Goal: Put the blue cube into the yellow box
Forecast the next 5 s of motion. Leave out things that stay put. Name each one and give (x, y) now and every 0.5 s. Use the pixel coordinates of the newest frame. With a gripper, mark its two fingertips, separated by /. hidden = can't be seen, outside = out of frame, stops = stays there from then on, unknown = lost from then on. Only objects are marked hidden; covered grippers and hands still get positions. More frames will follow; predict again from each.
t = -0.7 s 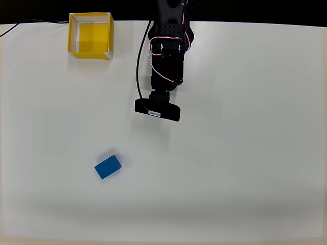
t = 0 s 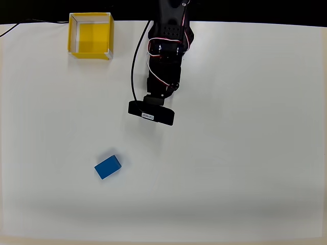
blue cube: (108, 167) (108, 167) (108, 167) (108, 167) (108, 168) (111, 171) (110, 172) (107, 176) (103, 181) (63, 163) (43, 93)
gripper: (160, 98)/(161, 98) (131, 123)/(153, 141) (106, 138)/(121, 162) (98, 155)/(110, 180) (103, 165)/(115, 188) (107, 166)/(114, 179) (106, 167)/(112, 178) (106, 166)/(114, 176) (96, 177)/(105, 187) (49, 165)/(58, 176) (35, 79)/(38, 93)

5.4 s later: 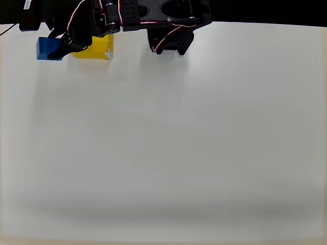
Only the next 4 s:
blue cube: (50, 48) (69, 35) (78, 29) (87, 31) (87, 36) (85, 39) stops
gripper: (48, 38)/(48, 53) (69, 26)/(67, 40) (78, 20)/(75, 33) (88, 23)/(84, 35) (90, 24)/(86, 41) (86, 22)/(84, 34) (81, 63)/(81, 63) (144, 114)/(144, 114) (161, 102)/(161, 102)

